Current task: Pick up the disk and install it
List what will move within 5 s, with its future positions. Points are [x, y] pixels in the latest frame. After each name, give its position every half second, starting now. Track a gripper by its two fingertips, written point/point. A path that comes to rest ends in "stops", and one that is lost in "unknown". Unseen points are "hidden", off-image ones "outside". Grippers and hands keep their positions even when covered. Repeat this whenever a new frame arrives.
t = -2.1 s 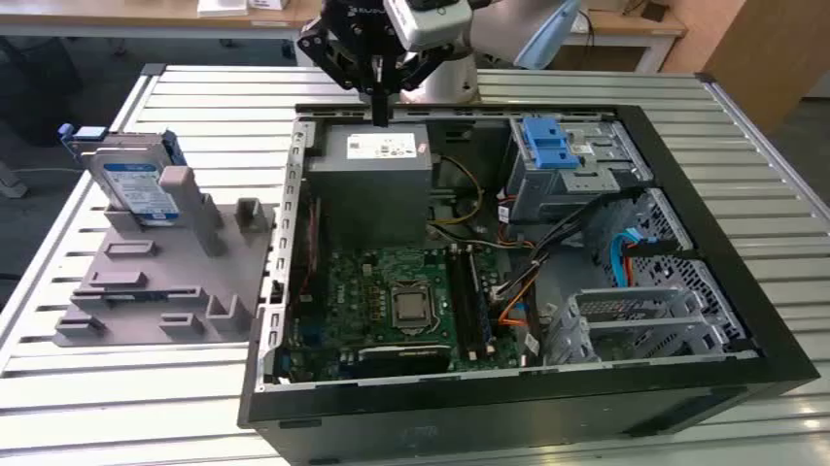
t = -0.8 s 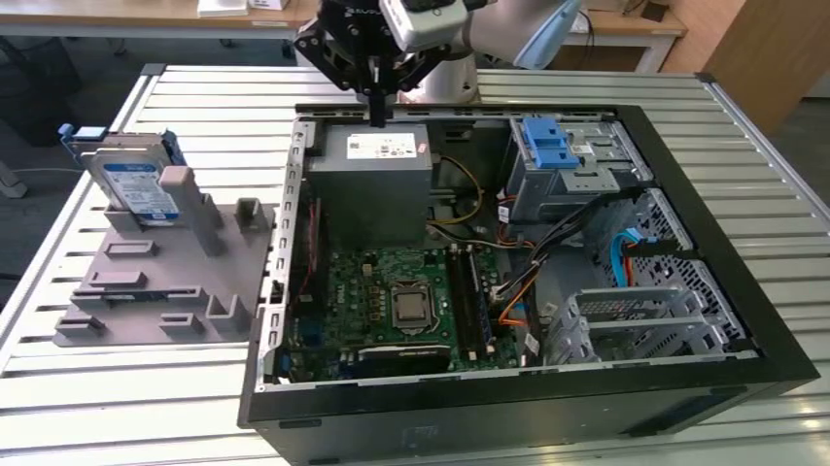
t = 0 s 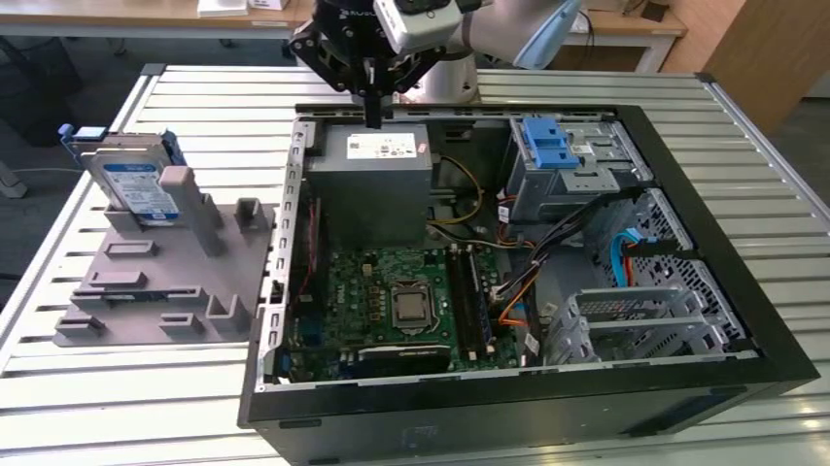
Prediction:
gripper: [377, 124]/[377, 124] [376, 125]/[375, 125] [373, 126]/[372, 126] [371, 127]/[370, 127] [370, 128]/[369, 127] [368, 128]/[368, 128] [366, 129]/[366, 129] [365, 129]/[364, 129] stops

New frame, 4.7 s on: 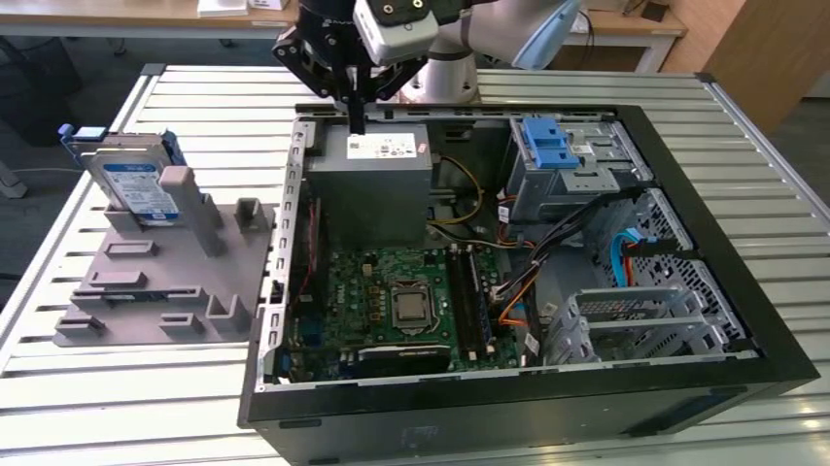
gripper: [362, 130]/[361, 130] [358, 130]/[357, 130] [355, 131]/[354, 131] [353, 131]/[352, 131] [350, 131]/[350, 131] [348, 132]/[347, 132] [346, 132]/[346, 132] [344, 133]/[344, 133] stops

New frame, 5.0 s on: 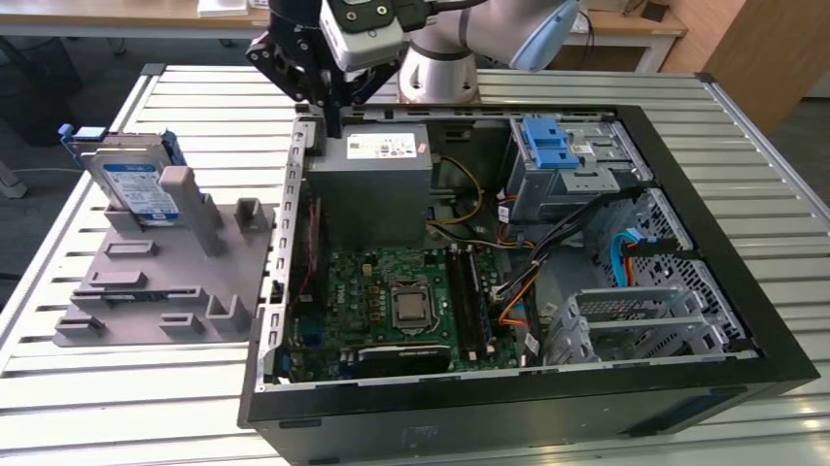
gripper: [339, 134]/[338, 134] [337, 134]/[336, 134] [335, 135]/[334, 135] [333, 135]/[332, 135] [331, 136]/[330, 136] [329, 136]/[328, 136] [327, 137]/[326, 137] [325, 137]/[324, 137] [322, 138]/[322, 138] [319, 139]/[318, 139] [315, 139]/[315, 139]

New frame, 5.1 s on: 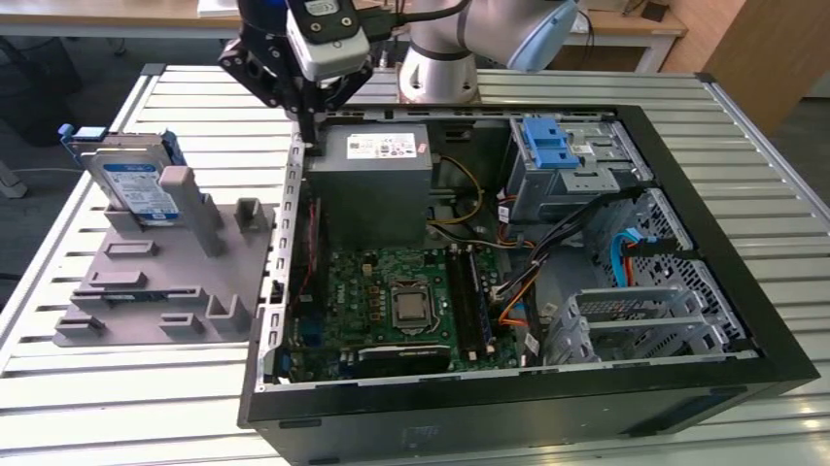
gripper: [315, 139]/[314, 139] [311, 140]/[311, 140] [308, 140]/[308, 140] [306, 141]/[305, 141] [303, 141]/[302, 141] [301, 142]/[300, 142] [298, 143]/[298, 143] [296, 143]/[295, 143] stops

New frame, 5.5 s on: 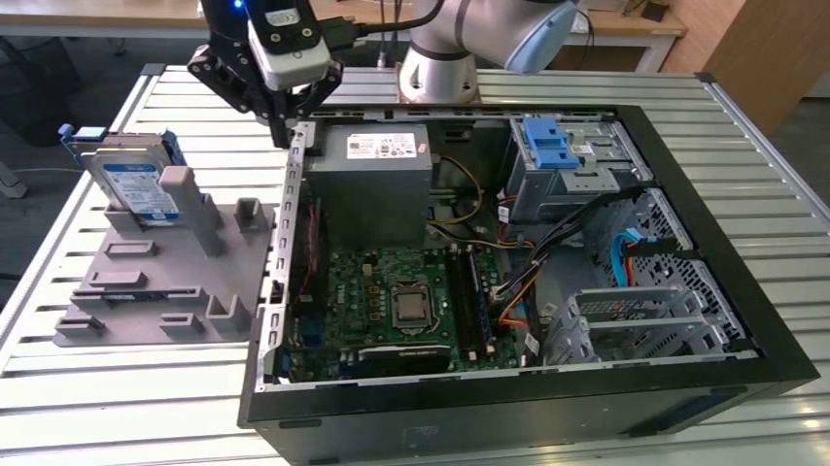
gripper: [287, 144]/[287, 144] [284, 145]/[284, 145] [282, 145]/[281, 145] [279, 145]/[279, 145] [277, 146]/[276, 146] [275, 146]/[274, 146] [272, 147]/[272, 147] [270, 147]/[270, 147] [268, 147]/[267, 147] stops

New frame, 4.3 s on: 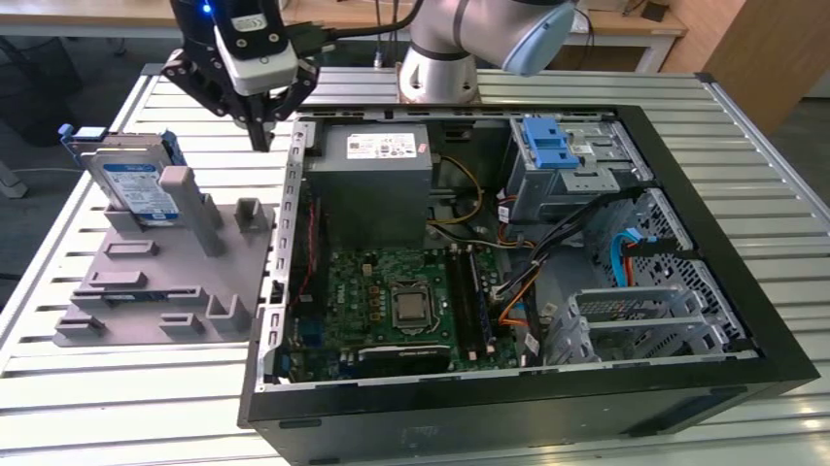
gripper: [267, 148]/[266, 148] [264, 148]/[264, 148] [262, 149]/[261, 149] [258, 149]/[257, 149] [255, 150]/[254, 150] [252, 150]/[251, 150] [248, 150]/[247, 150] [241, 150]/[240, 150] [231, 148]/[231, 147] [222, 145]/[221, 145] [214, 144]/[213, 144]

